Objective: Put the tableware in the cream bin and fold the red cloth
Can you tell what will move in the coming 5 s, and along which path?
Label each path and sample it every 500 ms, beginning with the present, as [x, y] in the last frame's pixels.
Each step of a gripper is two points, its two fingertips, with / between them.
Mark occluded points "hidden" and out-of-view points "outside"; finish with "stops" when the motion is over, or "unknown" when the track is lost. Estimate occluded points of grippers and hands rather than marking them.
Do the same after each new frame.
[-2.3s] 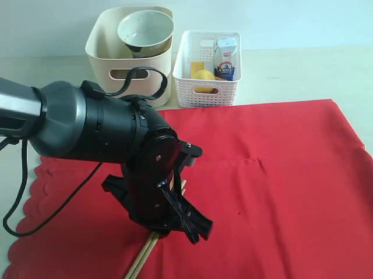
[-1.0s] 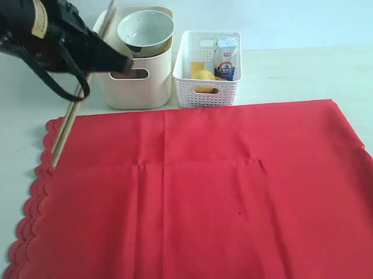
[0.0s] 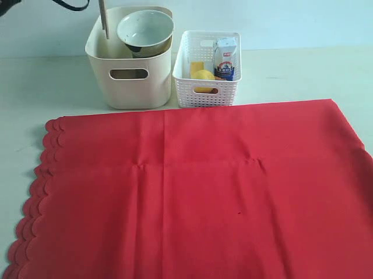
pair of wooden chopsticks: [103, 12] [108, 28] [110, 38] [119, 61] [125, 74] stops
left gripper: outside [124, 19]/[124, 10] [125, 27]/[125, 18] [122, 27]/[122, 18] [96, 24]/[105, 13] [69, 27]/[80, 15] [50, 48]/[54, 36] [29, 98]/[32, 84] [38, 140]/[41, 126] [57, 154]/[59, 142] [57, 165]/[59, 154]

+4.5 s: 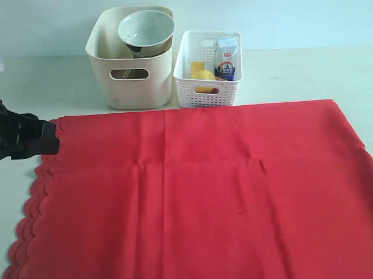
red scalloped cloth: [201, 196] [201, 196] [201, 196] [201, 196] [201, 196] [201, 196] [201, 196] [201, 196] [202, 196] [198, 196] [180, 196]
left gripper: [57, 153]/[59, 141] [57, 164]/[59, 153] [58, 175]/[59, 164] [65, 180]/[66, 171] [65, 181]/[67, 171] [64, 183]/[67, 173] [65, 184]/[67, 175] [65, 186]/[67, 177] [68, 190]/[71, 182] [61, 192]/[66, 183] [30, 177]/[36, 166]
right gripper: outside outside outside [372, 121]/[370, 116] [336, 129]/[333, 121] [328, 129]/[326, 121] [327, 129]/[325, 120] [327, 128]/[325, 120] [327, 128]/[324, 120] [315, 140]/[313, 132] [293, 166]/[289, 158]

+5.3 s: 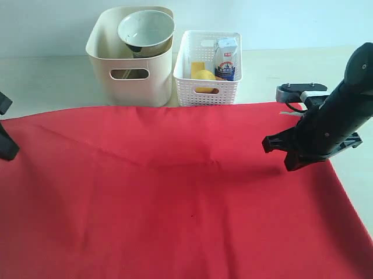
red scalloped cloth: [167, 195] [163, 194] [180, 194] [221, 191] [232, 194] [243, 197] [254, 200] [254, 200] [254, 200] [254, 199] [253, 196]
left gripper: [12, 160]/[19, 149] [27, 146]/[34, 135] [85, 129]/[90, 117] [165, 104]/[170, 92] [185, 121]/[190, 110] [205, 137]/[211, 127] [225, 154]/[232, 145] [189, 151]/[194, 144] [189, 154]/[194, 147] [222, 152]/[228, 144] [247, 123]/[252, 115]
right gripper: [288, 171]/[285, 163] [278, 173]/[274, 166] [277, 173]/[273, 166] [277, 173]/[273, 166] [294, 150]/[290, 143] [311, 127]/[307, 119] [328, 105]/[323, 96] [328, 105]/[323, 96] [326, 104]/[321, 95] [325, 103]/[320, 95] [316, 104]/[312, 96]

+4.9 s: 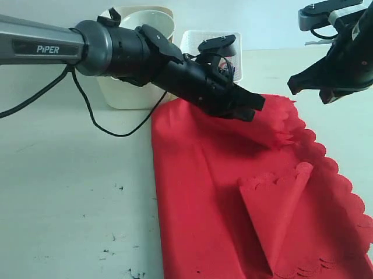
red scalloped cloth: [253, 196] [253, 195] [254, 193] [254, 192] [253, 191] [249, 191] [244, 193] [241, 195] [241, 195] [245, 194] [270, 193]
left gripper: [251, 121]/[255, 113] [234, 132]/[240, 124] [207, 177]/[213, 169] [187, 206]/[194, 198] [178, 216]/[185, 210] [169, 215]/[178, 210] [169, 186]/[179, 182] [119, 114]/[133, 101] [28, 124]/[72, 81] [22, 102]/[36, 78] [26, 93]/[30, 75]
right gripper: [325, 103]/[320, 95] [283, 108]/[279, 100] [272, 119]/[268, 111] [272, 136]/[267, 129] [298, 172]/[291, 166] [310, 190]/[303, 183] [275, 159]/[270, 151] [231, 156]/[226, 150] [223, 168]/[219, 163] [235, 170]/[231, 165] [268, 169]/[263, 163]

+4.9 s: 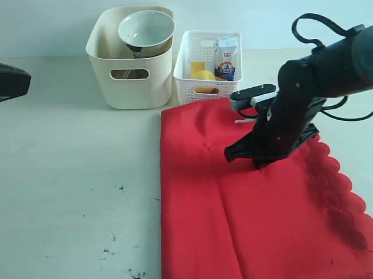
red scalloped cloth: [262, 194] [301, 191] [320, 187] [330, 186] [330, 186] [323, 167] [315, 149] [310, 119] [312, 110] [312, 110] [313, 103]
left gripper: [26, 94]/[31, 76] [23, 91]/[27, 73] [10, 83]/[13, 63] outside outside outside outside outside outside outside outside
right gripper: [258, 169]/[254, 164] [305, 167]/[300, 162] [335, 168]/[330, 162] [350, 167]/[345, 162] [316, 153]/[312, 145] [312, 138]/[308, 132] [307, 123]/[304, 118] [301, 100]/[298, 95] [312, 93]/[309, 88] [340, 99]/[337, 93] [341, 97]/[338, 92]

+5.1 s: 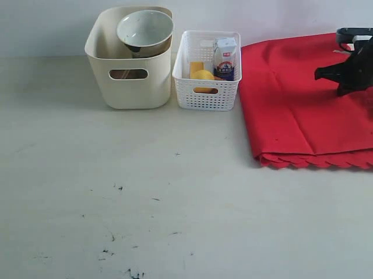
right gripper: [340, 96]/[337, 91] [323, 91]/[320, 86] [330, 70]/[327, 65] outside outside outside outside outside outside outside outside

